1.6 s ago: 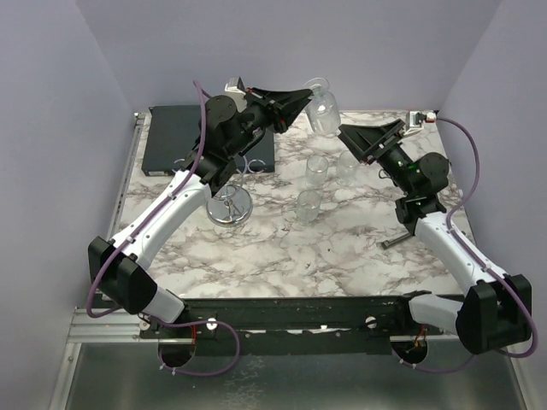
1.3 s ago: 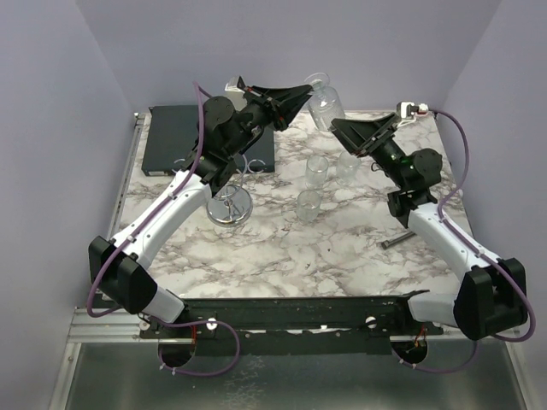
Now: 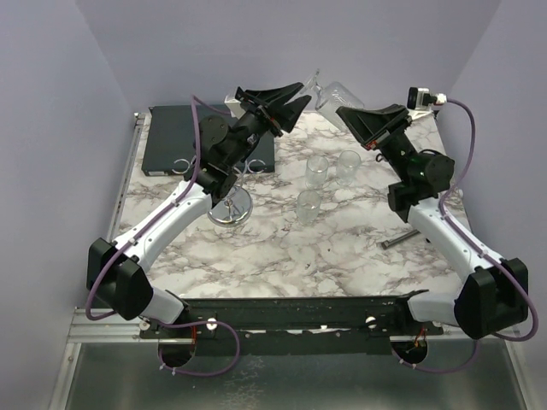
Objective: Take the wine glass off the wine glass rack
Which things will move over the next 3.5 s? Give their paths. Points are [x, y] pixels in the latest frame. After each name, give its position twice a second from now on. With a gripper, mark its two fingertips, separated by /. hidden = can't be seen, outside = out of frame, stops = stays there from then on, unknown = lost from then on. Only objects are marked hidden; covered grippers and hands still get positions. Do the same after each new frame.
clear wine glass: [335, 102] [353, 111] [363, 156] [357, 187] [347, 198] stops
robot's left gripper: [308, 95]/[302, 84] [312, 123]/[302, 91] [303, 130]/[315, 108] [258, 143]/[285, 133] [238, 148]/[268, 140] stops
robot's right gripper: [340, 107]/[340, 107] [359, 101]/[359, 101] [362, 158]/[363, 158] [351, 187]/[351, 187] [341, 194]/[341, 195] [340, 198]/[341, 198] [337, 197]/[343, 198] [334, 178]/[350, 182]

